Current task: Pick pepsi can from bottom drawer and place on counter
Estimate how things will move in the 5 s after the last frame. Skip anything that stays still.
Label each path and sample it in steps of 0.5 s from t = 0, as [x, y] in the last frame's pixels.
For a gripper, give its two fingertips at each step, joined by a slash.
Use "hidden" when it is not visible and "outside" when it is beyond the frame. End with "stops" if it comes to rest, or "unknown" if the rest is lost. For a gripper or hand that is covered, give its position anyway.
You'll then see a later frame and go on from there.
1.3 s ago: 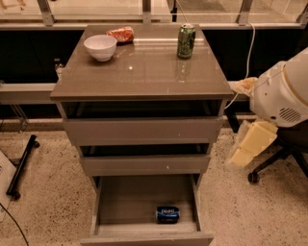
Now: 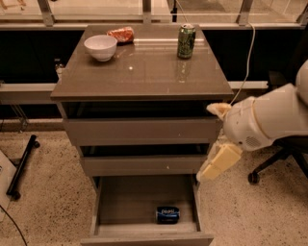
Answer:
robot gripper: [207, 108]/[199, 178] [194, 123]/[188, 188] [181, 139]/[177, 197] [180, 145]/[175, 199] [179, 151]/[172, 200] [178, 156]/[170, 201] [180, 160]/[166, 201] [181, 164]/[164, 203] [180, 168]/[163, 205] [179, 173]/[162, 208] [173, 176]/[158, 210]

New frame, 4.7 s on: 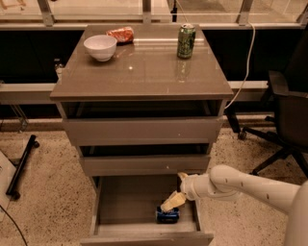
blue pepsi can: [167, 215] [167, 215] [167, 215] [167, 215] [167, 215] [167, 215] [167, 215] [167, 213] [164, 209] [165, 208] [166, 207]
robot gripper: [179, 174]/[162, 209] [170, 177]/[156, 211] [166, 181]/[153, 214] [166, 185]/[153, 217] [168, 190]/[154, 221] [171, 193]/[157, 222] [174, 197]/[159, 223] [173, 202]/[160, 221] [171, 204]/[162, 216] [172, 203]/[164, 216] [172, 202]/[165, 216]

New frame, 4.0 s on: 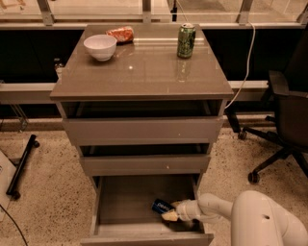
blue pepsi can: [164, 209] [165, 208] [166, 207] [168, 204] [174, 192] [178, 179] [180, 174] [179, 174] [177, 173] [171, 159] [165, 145]
robot gripper: [171, 204]/[162, 216] [172, 203]/[164, 216] [172, 202]/[165, 216] [174, 199]/[169, 214] [180, 184]/[175, 202] [184, 169]/[181, 188] [185, 164]/[182, 183] [184, 164]/[182, 183] [182, 162]/[180, 183] [175, 146]/[176, 169] [169, 130]/[172, 156]

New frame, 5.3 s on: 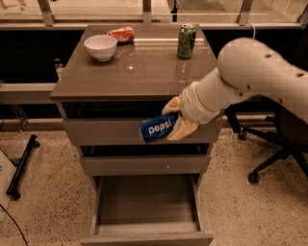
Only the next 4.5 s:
blue pepsi can: [159, 128] [149, 102] [147, 84] [149, 71] [152, 57] [154, 48] [154, 48] [154, 52] [155, 55] [154, 56]
robot gripper: [163, 112]/[167, 139] [152, 84]/[158, 114] [150, 66]/[157, 96] [152, 52]/[159, 83] [154, 38]/[161, 70] [156, 29]/[162, 59] [156, 31]/[161, 59] [157, 37]/[162, 62] [158, 40]/[161, 65] [158, 41]/[160, 66]

